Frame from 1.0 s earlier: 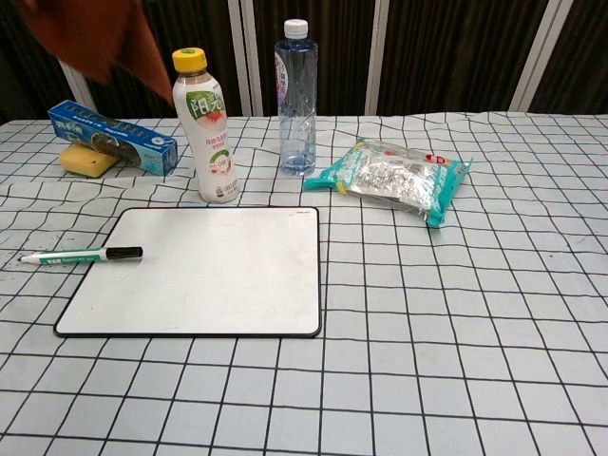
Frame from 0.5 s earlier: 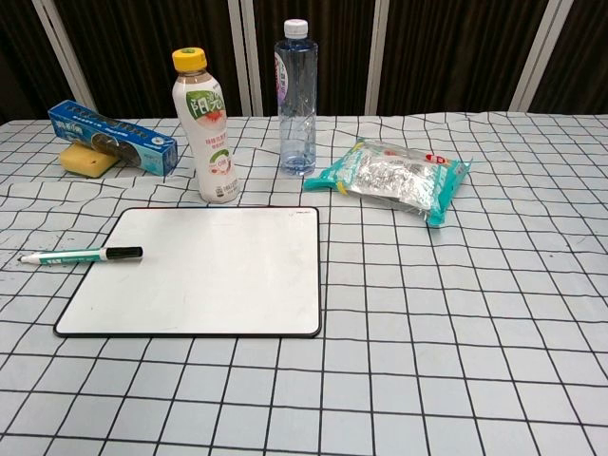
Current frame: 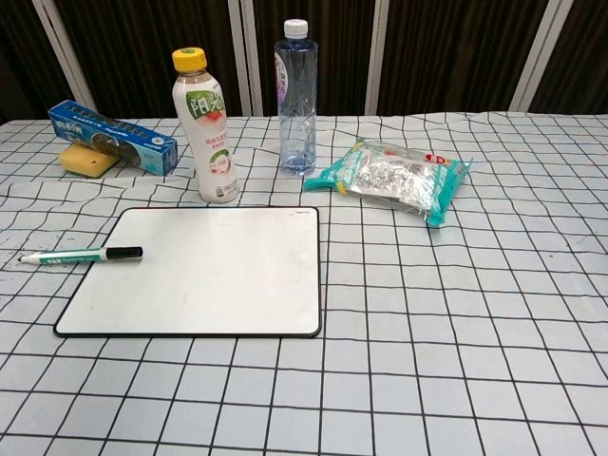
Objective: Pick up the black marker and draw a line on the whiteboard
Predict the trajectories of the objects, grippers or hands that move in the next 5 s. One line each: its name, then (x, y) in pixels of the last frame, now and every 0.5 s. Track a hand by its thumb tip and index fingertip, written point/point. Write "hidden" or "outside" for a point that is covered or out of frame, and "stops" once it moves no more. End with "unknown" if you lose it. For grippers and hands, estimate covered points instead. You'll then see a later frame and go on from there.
green and white marker with black cap: (82, 256) (82, 256) (82, 256) (85, 243) (122, 213) (194, 198) (248, 207) (254, 214) (202, 210) (191, 195) (237, 207)
robot hand with orange thumb: outside (43, 255)/(54, 223) (75, 263)/(81, 242) (91, 253)/(94, 235) (128, 223)/(127, 204) (198, 210)/(194, 189) (252, 219)/(248, 199) (258, 225)/(254, 205) (206, 219)/(203, 199) (195, 206)/(191, 184) (241, 220)/(237, 198)

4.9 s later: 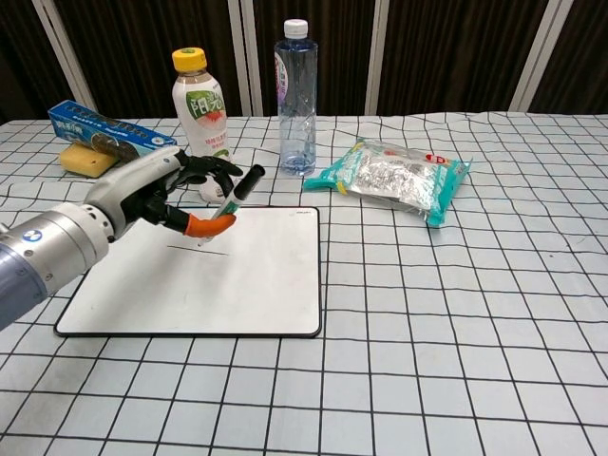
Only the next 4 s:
green and white marker with black cap: (230, 206) (268, 213) (267, 225) (218, 242) (166, 207) (77, 200) (32, 222) (77, 244) (99, 241)
robot hand with orange thumb: (234, 219)/(230, 197) (272, 224)/(268, 204) (271, 237)/(267, 217) (221, 253)/(219, 233) (170, 223)/(168, 196) (82, 215)/(83, 189) (36, 234)/(39, 215) (68, 256)/(72, 224) (36, 253)/(61, 175)

